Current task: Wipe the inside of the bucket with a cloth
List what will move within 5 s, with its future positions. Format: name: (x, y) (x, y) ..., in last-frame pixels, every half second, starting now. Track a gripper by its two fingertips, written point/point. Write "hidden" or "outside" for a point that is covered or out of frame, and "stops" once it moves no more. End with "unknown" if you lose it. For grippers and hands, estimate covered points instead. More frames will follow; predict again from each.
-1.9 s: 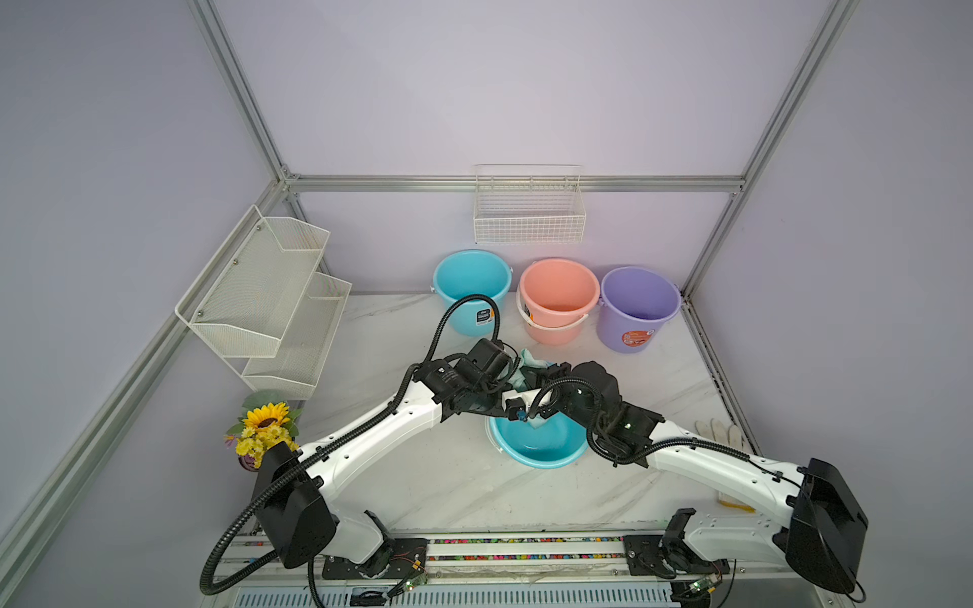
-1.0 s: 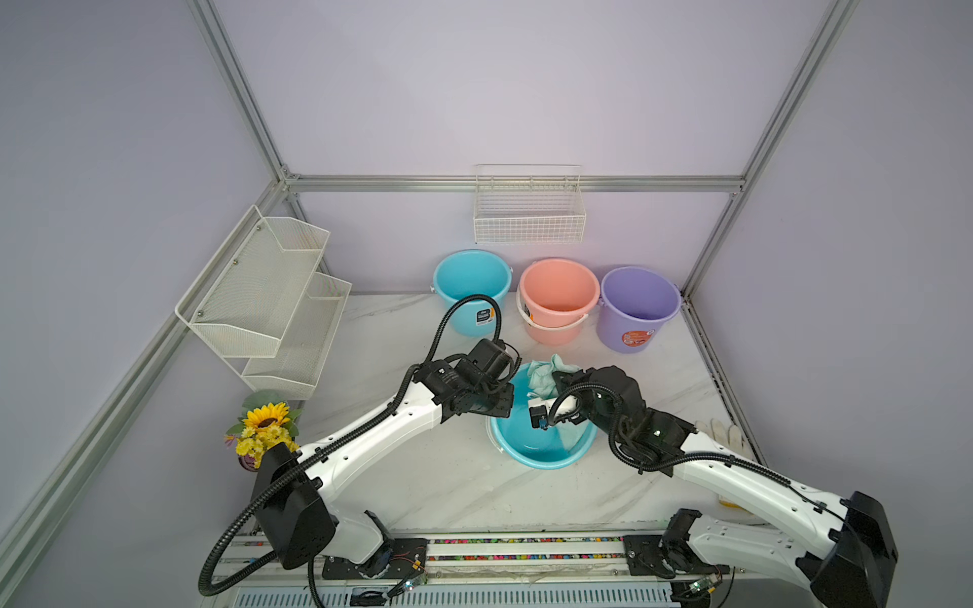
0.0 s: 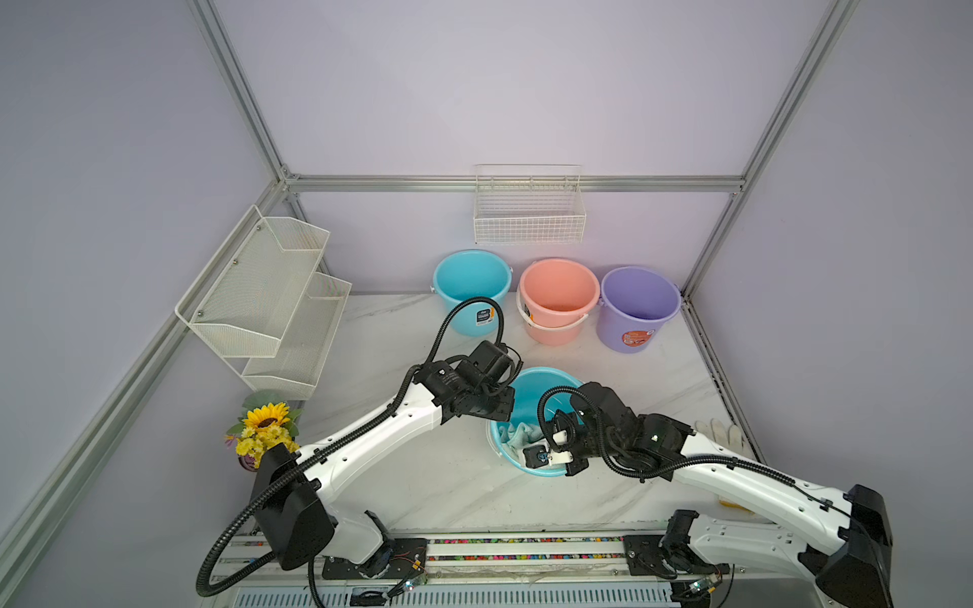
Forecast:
mint green cloth: (526, 438) (529, 424) (538, 419) (551, 422) (565, 424) (534, 438) (524, 425) (525, 406) (533, 393) (552, 393) (565, 410)
right gripper: (540, 438)/(540, 432) (530, 404)/(531, 396) (533, 394)/(536, 386) (548, 405)/(551, 398) (562, 416)/(566, 410) (542, 432)/(544, 426) (524, 416)/(526, 409) (521, 396)/(524, 390) (528, 384)/(532, 378) (548, 383)/(553, 377) (564, 401)/(568, 395)

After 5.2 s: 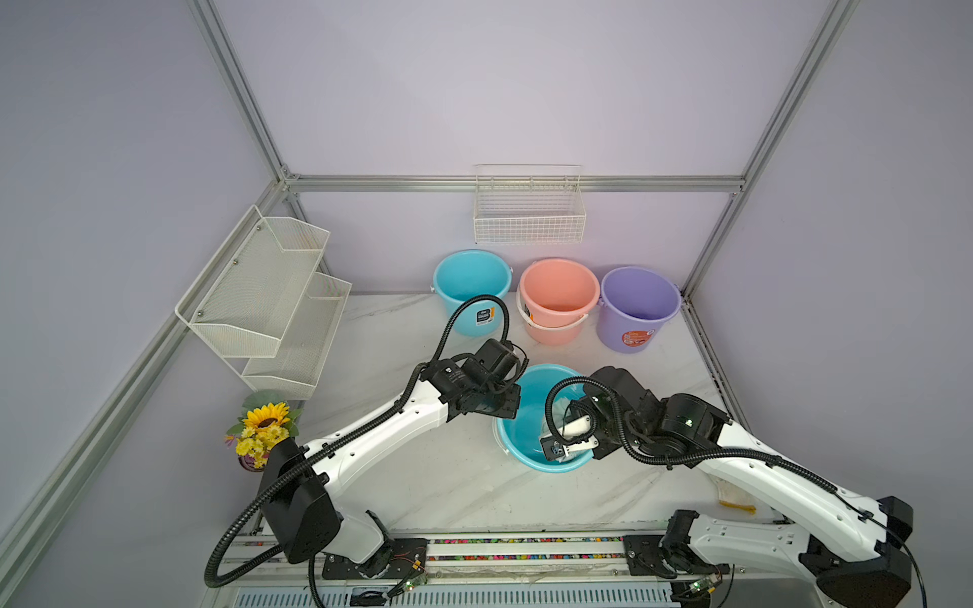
blue bucket: (547, 418) (541, 418) (538, 400) (474, 380) (431, 354) (401, 326) (392, 314) stops
mint green cloth: (569, 426) (525, 442) (509, 421) (541, 348) (552, 342) (550, 345) (544, 350) (543, 351) (548, 349) stops
left gripper: (499, 415)/(505, 415) (494, 415)/(500, 415) (490, 403)/(496, 404) (431, 394)/(437, 394) (395, 375)/(401, 377) (372, 348)/(378, 350) (370, 328)/(376, 329) (371, 324)/(377, 325) (367, 324)/(383, 316) (372, 329)/(392, 318) (380, 331)/(398, 319)
right gripper: (569, 416)/(573, 410) (538, 438)/(540, 432) (518, 415)/(521, 409) (561, 328)/(567, 325) (562, 328)/(569, 325) (560, 330)/(566, 327) (549, 332)/(556, 329) (546, 333)/(552, 330) (553, 332)/(560, 329) stops

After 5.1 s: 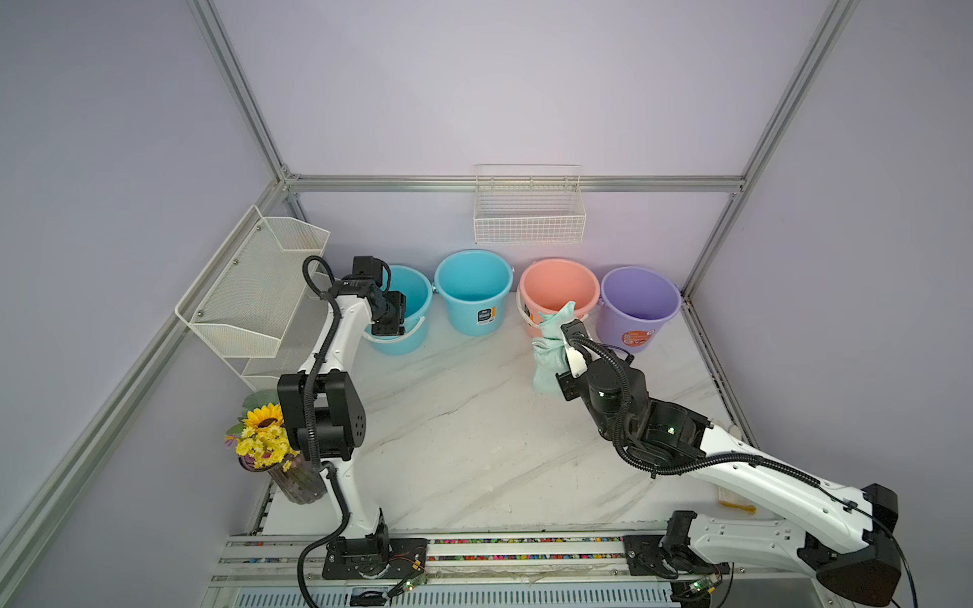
left gripper: (382, 331)/(400, 319) (409, 313)/(421, 296) (444, 318)/(459, 302) (455, 313)/(468, 298) (467, 312)/(479, 296) (469, 311)/(483, 294) (463, 316)/(481, 291) (452, 318)/(474, 290) (467, 315)/(487, 291) (466, 309)/(476, 298) (463, 314)/(469, 310)

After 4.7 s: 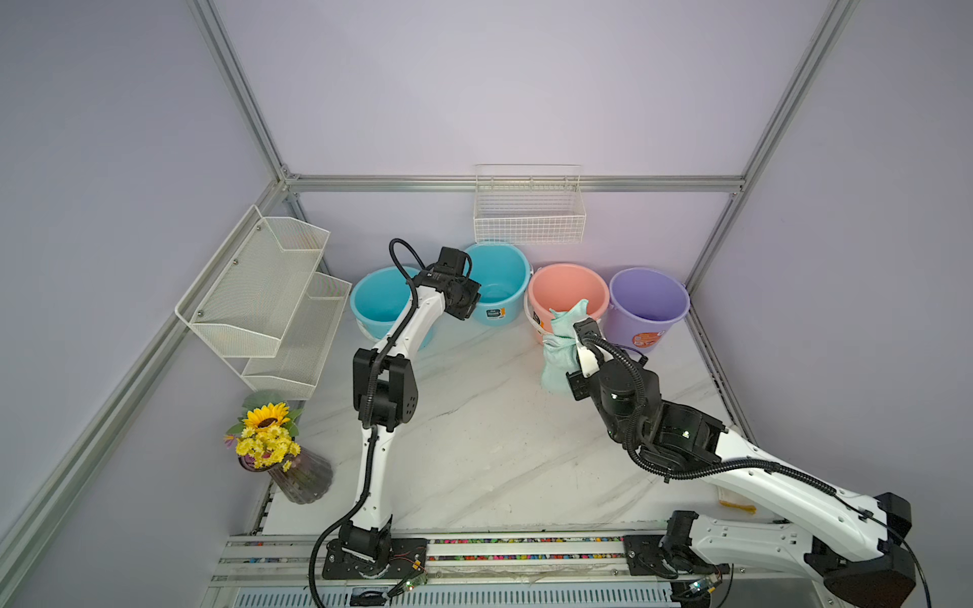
blue bucket with sticker: (493, 283) (494, 297) (496, 312) (515, 374) (527, 414) (527, 417) (527, 418) (526, 418) (527, 413) (529, 423) (527, 423)
mint green cloth: (564, 345) (563, 344) (562, 344) (566, 341) (560, 347) (543, 370) (532, 395) (522, 416) (521, 424) (525, 434) (521, 432)
left gripper: (465, 306)/(471, 301) (461, 319)/(468, 315) (458, 333)/(464, 330) (466, 378)/(477, 375) (463, 406)/(491, 405) (456, 408)/(497, 407) (466, 407)/(490, 406) (475, 405)/(485, 405) (479, 406)/(486, 406) (484, 417)/(490, 417) (482, 419)/(488, 419)
right gripper: (573, 330)/(579, 327) (572, 329)/(578, 326) (572, 328)/(578, 325) (580, 317)/(586, 314) (574, 314)/(580, 310) (548, 331)/(554, 327) (526, 362)/(533, 357) (509, 389)/(515, 385) (509, 406)/(514, 402) (512, 421)/(515, 415) (510, 422)/(515, 417)

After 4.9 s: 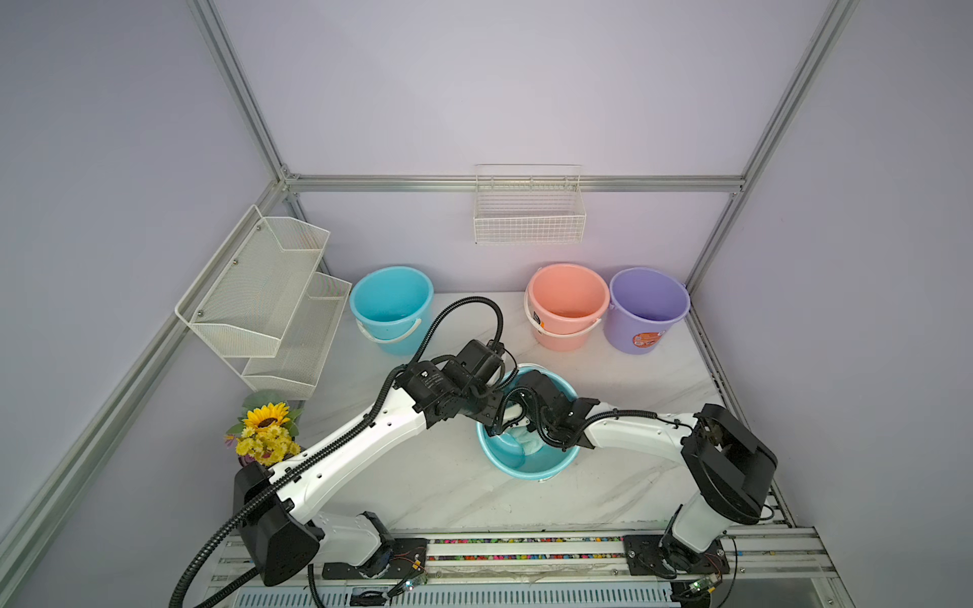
right gripper: (511, 421)/(515, 416) (508, 424)/(512, 419) (505, 427)/(508, 421) (506, 430)/(509, 424) (514, 436)/(517, 430) (516, 440)/(519, 434) (508, 434)/(511, 428) (506, 426)/(510, 420) (512, 425)/(516, 419) (514, 432)/(517, 426) (517, 434)/(520, 428)

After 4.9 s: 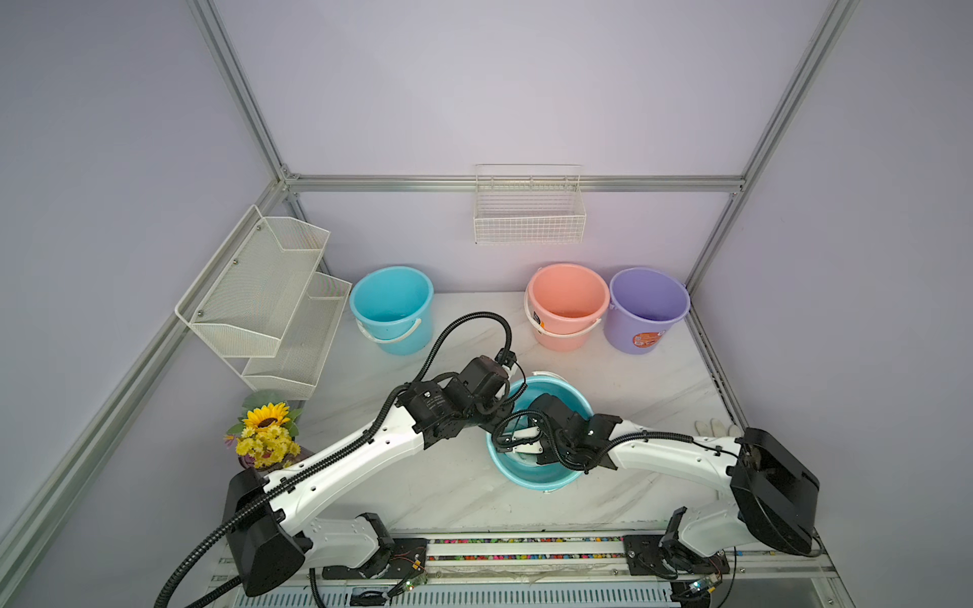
mint green cloth: (526, 442) (532, 422) (537, 402) (537, 404) (537, 420) (539, 434) (540, 432) (541, 419) (541, 432) (541, 435) (541, 425)
right gripper: (515, 438)/(518, 432) (522, 417)/(527, 411) (529, 396)/(535, 390) (529, 399)/(535, 392) (529, 410)/(535, 404) (529, 419)/(535, 413) (530, 419)/(536, 414) (529, 407)/(535, 400) (529, 417)/(535, 411) stops

